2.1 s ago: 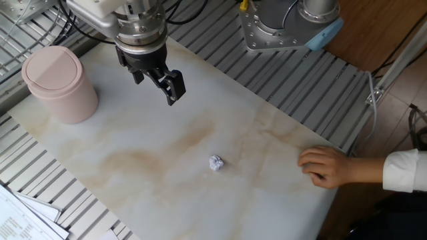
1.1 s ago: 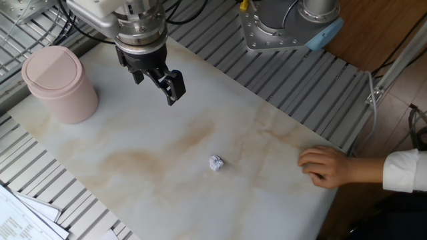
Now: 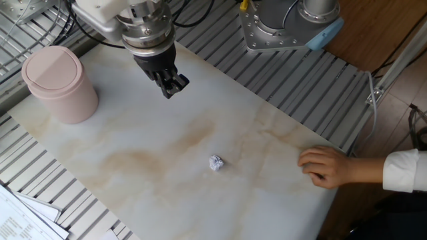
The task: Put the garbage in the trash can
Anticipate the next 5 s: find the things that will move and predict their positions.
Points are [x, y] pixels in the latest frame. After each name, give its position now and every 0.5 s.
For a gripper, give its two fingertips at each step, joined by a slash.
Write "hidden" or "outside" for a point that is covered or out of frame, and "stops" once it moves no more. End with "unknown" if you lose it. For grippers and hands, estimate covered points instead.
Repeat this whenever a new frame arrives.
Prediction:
gripper: [169, 93]/[169, 93] [171, 93]/[170, 92] [170, 100]/[166, 98] [187, 113]/[171, 106] [203, 119]/[180, 111] [215, 126]/[191, 117] [219, 142]/[195, 132] [222, 158]/[200, 148] [224, 164]/[202, 154] [227, 162]/[205, 152] [228, 165]/[207, 154]

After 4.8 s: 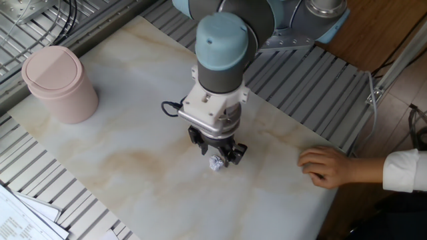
crumpled white paper ball: [216, 163] [216, 163] [216, 161] [215, 157] [202, 147] [186, 133] [170, 122] [148, 108] [127, 94] [108, 87] [88, 83]
gripper: [228, 164]/[207, 153] [227, 168]/[208, 158] [217, 167]/[216, 166] [217, 159]/[217, 159] [211, 155]/[210, 155] [191, 134]/[191, 133] [170, 122]/[169, 122] [154, 111]/[153, 111] [131, 96]/[131, 96] [113, 88]/[113, 88] [91, 81]/[91, 81]

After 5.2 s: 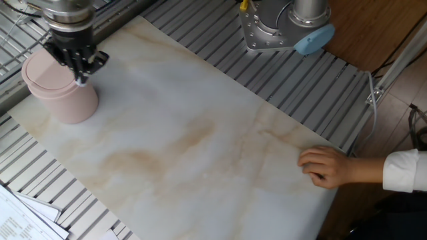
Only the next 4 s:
crumpled white paper ball: [81, 81] [67, 80] [64, 79] [64, 78] [67, 79] hidden hidden hidden hidden
gripper: [83, 80]/[82, 80] [68, 81]/[67, 81] [60, 78]/[60, 78] [66, 80]/[66, 80] [86, 77]/[48, 71] [85, 70]/[47, 65] [88, 68]/[50, 64] [92, 83]/[91, 83] [120, 89]/[119, 89]

